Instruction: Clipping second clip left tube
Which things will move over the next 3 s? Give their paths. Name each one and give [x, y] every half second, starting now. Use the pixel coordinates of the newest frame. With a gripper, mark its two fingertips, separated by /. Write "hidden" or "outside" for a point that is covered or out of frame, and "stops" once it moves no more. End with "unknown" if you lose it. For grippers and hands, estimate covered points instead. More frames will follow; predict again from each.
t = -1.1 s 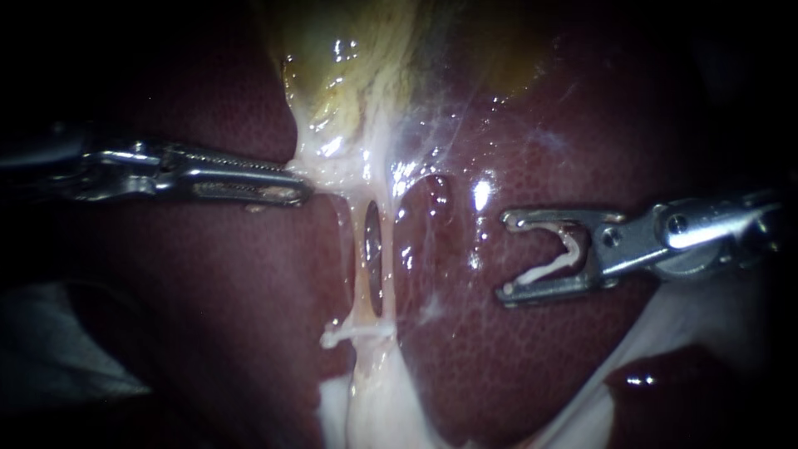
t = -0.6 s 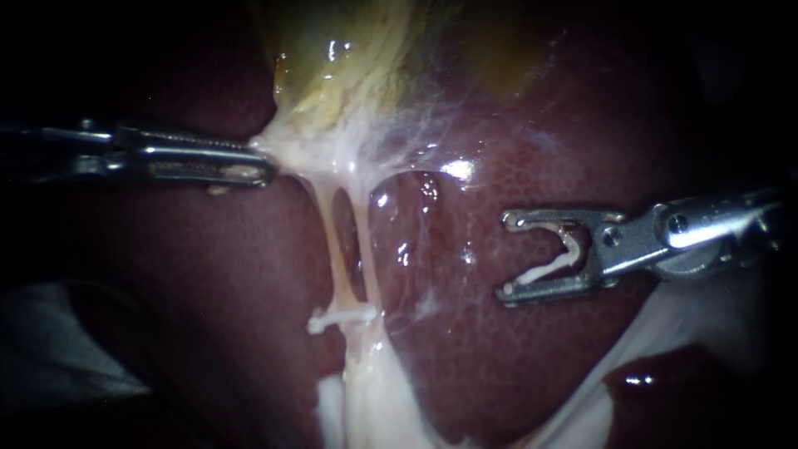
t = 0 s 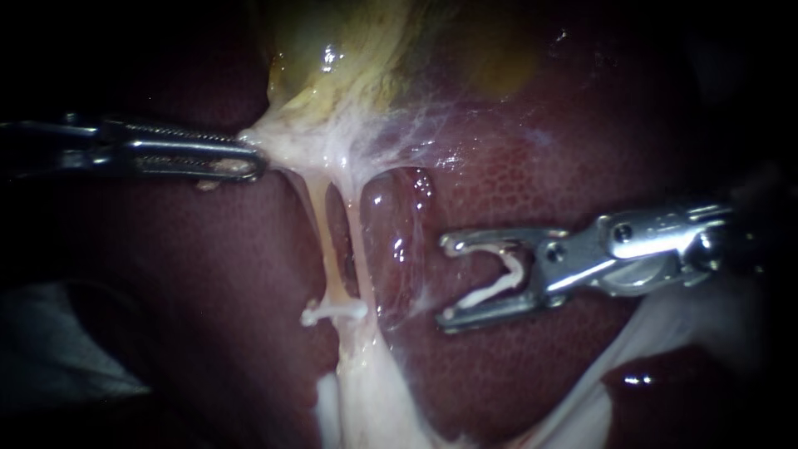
white surgical clip: [490, 274] [424, 284] [392, 286] [370, 287] [344, 300] [331, 319] [325, 323]
white surgical clip: [334, 312] [335, 312] [335, 312] [334, 315] [330, 323] [325, 341] [323, 348]
right gripper: [443, 242]/[439, 322] [380, 256]/[374, 330] [352, 262]/[347, 327] [329, 265]/[327, 330] [298, 280]/[299, 346] [281, 304]/[289, 360] [276, 328]/[282, 345]

